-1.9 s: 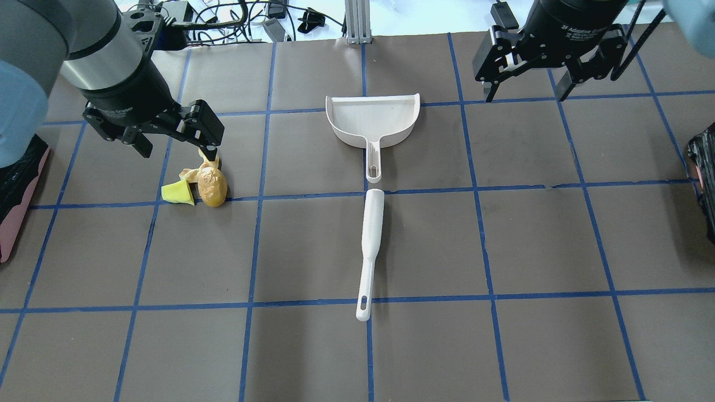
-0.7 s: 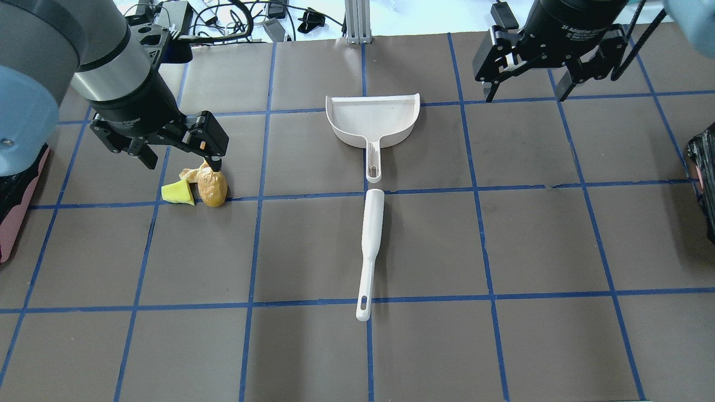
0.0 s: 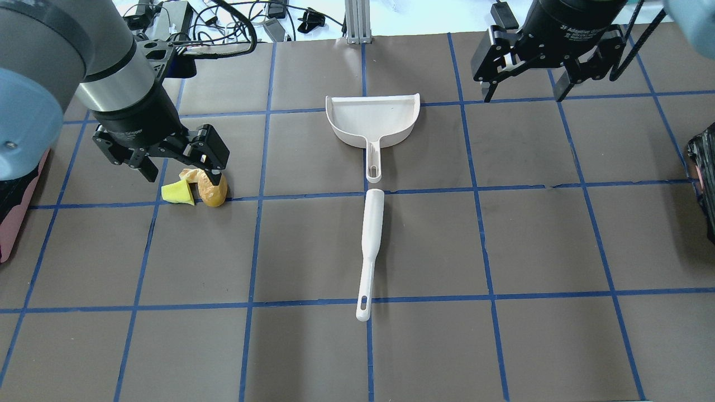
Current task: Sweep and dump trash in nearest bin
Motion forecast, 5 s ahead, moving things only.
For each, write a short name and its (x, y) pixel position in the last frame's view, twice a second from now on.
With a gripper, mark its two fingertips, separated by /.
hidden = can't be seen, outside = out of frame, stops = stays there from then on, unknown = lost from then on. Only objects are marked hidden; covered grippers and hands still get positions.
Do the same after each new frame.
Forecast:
white dustpan: (373, 126) (373, 126) (373, 126) (373, 126) (373, 126) (373, 126) (373, 126) (373, 126) (373, 126) (374, 121) (337, 96)
robot's left gripper: (163, 179)/(220, 182) (165, 172)/(221, 174) (189, 133)/(239, 131) (241, 109)/(287, 107) (289, 101)/(329, 99) (330, 117)/(368, 113) (352, 151)/(385, 149) (360, 162)/(391, 161) (365, 168)/(385, 168) (366, 164)/(381, 165) (315, 135)/(330, 136)
robot's right gripper: (488, 97)/(555, 97) (488, 98)/(554, 98) (488, 101)/(554, 100) (467, 135)/(529, 134) (441, 200)/(499, 196) (420, 251)/(473, 251) (369, 276)/(418, 280) (354, 297)/(397, 300) (354, 308)/(389, 310) (360, 310)/(379, 312) (368, 307)/(372, 308)

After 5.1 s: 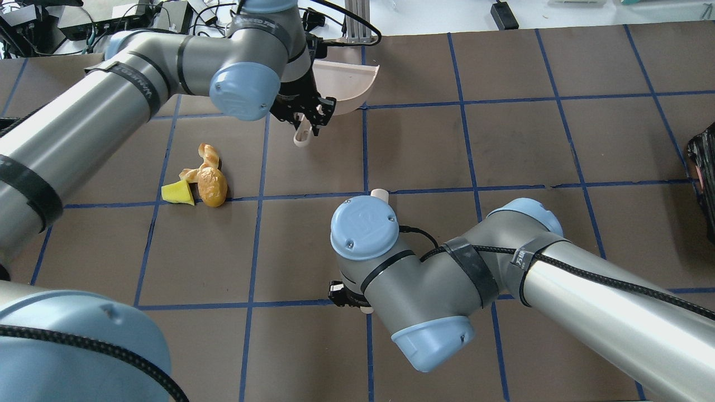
white dustpan: (327, 90) (274, 97) (220, 103) (162, 113) (138, 128) (100, 166) (100, 177) (105, 182) (110, 184) (114, 184) (116, 184)
white hand brush: (373, 248) (373, 253) (372, 259) (372, 261) (373, 258) (374, 233) (344, 214) (279, 198) (242, 203) (227, 206) (222, 209)
robot's left gripper: (297, 131)/(312, 132) (231, 122)/(243, 129) (167, 120)/(173, 131) (90, 126)/(92, 138) (39, 137)/(35, 151) (33, 153)/(27, 166) (39, 166)/(33, 178) (45, 170)/(40, 181) (51, 172)/(46, 184) (56, 176)/(51, 188) (59, 175)/(54, 187)
robot's right gripper: (369, 307)/(372, 307) (369, 309)/(373, 309) (359, 310)/(385, 313) (361, 312)/(384, 315) (365, 309)/(379, 310) (366, 282)/(379, 283) (326, 259)/(340, 258) (265, 247)/(277, 247) (219, 247)/(230, 249) (197, 254)/(207, 257) (186, 252)/(196, 257)

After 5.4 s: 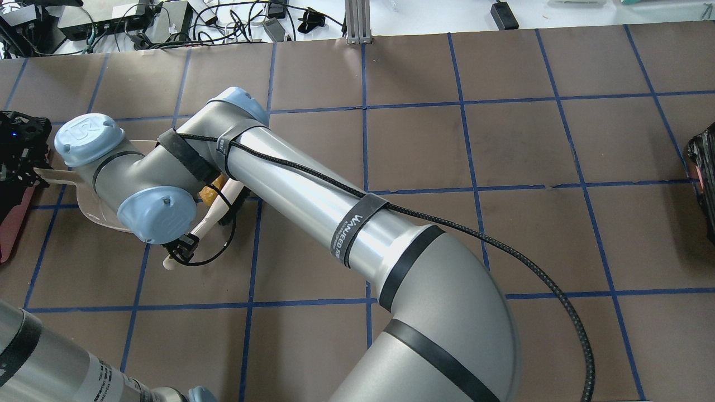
white dustpan: (118, 184) (116, 184) (117, 184) (117, 184) (117, 184) (117, 184) (116, 179) (98, 164) (40, 139) (9, 133) (2, 130)
white hand brush: (218, 211) (182, 200) (167, 196) (162, 194) (164, 188) (214, 189) (273, 199) (333, 223) (356, 242) (360, 254) (362, 261)
yellow sponge piece: hidden hidden (112, 196) (105, 196) (106, 193) (106, 193) (104, 188) (84, 174) (24, 153) hidden hidden
brown oval bread roll: (208, 186) hidden hidden hidden hidden hidden (128, 183) (110, 168) (50, 145) hidden hidden
curved croissant: hidden hidden (164, 146) (161, 147) (157, 149) (157, 150) (155, 144) (140, 126) (85, 98) (25, 86) (1, 83)
robot's left gripper: (58, 174)/(53, 186) (57, 173)/(52, 185) (58, 173)/(53, 185) (58, 173)/(53, 185) (58, 173)/(53, 185) (58, 173)/(53, 185) (56, 169)/(52, 181) (33, 157)/(28, 170) outside outside outside
robot's right gripper: (175, 249)/(186, 253) (172, 246)/(183, 247) (171, 245)/(183, 241) (162, 243)/(174, 239) (161, 239)/(174, 238) (208, 241)/(221, 241) (282, 253)/(295, 253) (341, 282)/(354, 282) (352, 295)/(366, 296) (358, 307)/(372, 308) (359, 318)/(372, 319)

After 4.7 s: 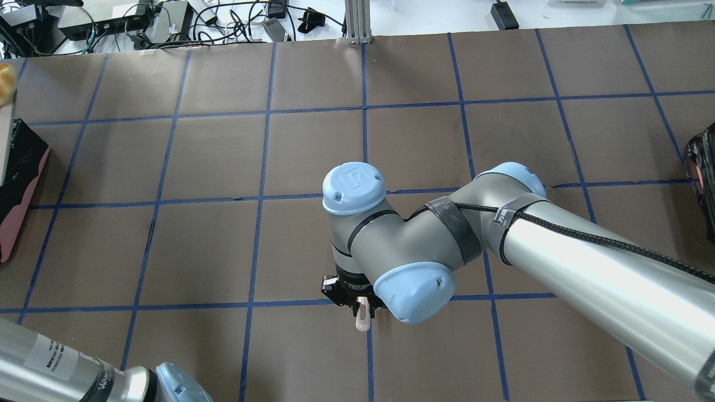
white dustpan: (3, 134) hidden hidden hidden hidden hidden hidden hidden (89, 18) (138, 7) (210, 3)
robot's left gripper: outside outside outside outside outside outside outside outside outside (71, 20)/(79, 32) (168, 30)/(179, 37)
robot's right gripper: (359, 312)/(372, 313) (357, 317)/(371, 319) (344, 310)/(380, 314) (334, 280)/(374, 283) (326, 228)/(381, 233) (390, 176)/(451, 180) (462, 123)/(524, 129) (483, 114)/(549, 117) (490, 117)/(556, 114) stops

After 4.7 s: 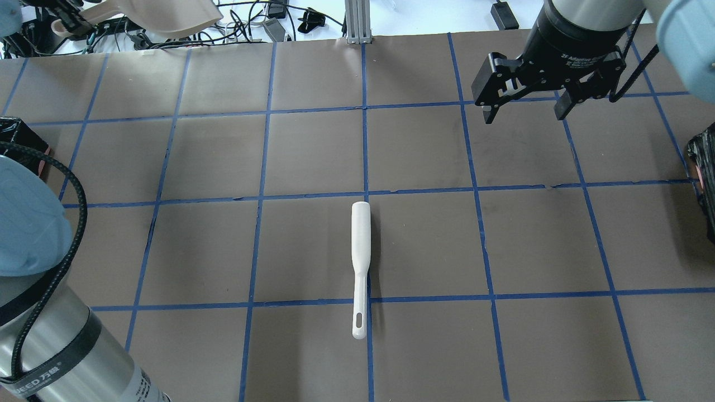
white dustpan: (162, 3) (236, 7) (290, 32) (323, 60) (340, 82) (351, 101) (355, 112) (359, 117) (368, 121) (368, 125) (368, 129)
robot's left gripper: (108, 23)/(117, 34) (205, 39)/(218, 43) (268, 80)/(282, 81) (308, 104)/(323, 104) (330, 127)/(345, 125) (345, 142)/(359, 141) (350, 151)/(365, 150) (356, 155)/(371, 154) (363, 159)/(377, 158) (363, 162)/(378, 161) (346, 151)/(388, 149)

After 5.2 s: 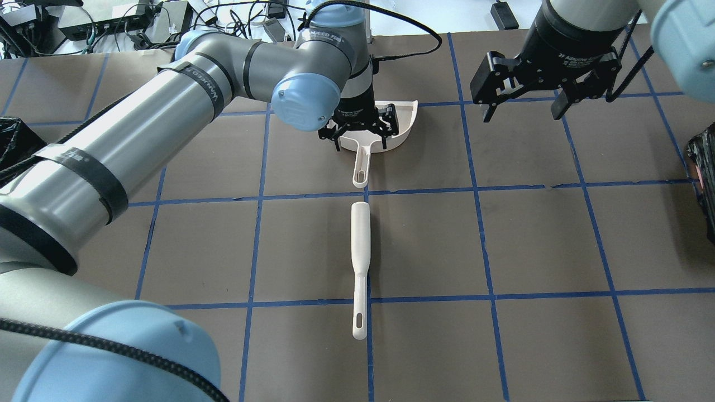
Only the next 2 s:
robot's left gripper: (332, 135)/(375, 131) (266, 106)/(312, 103) (214, 113)/(267, 113) (185, 148)/(243, 148) (160, 144)/(216, 143)

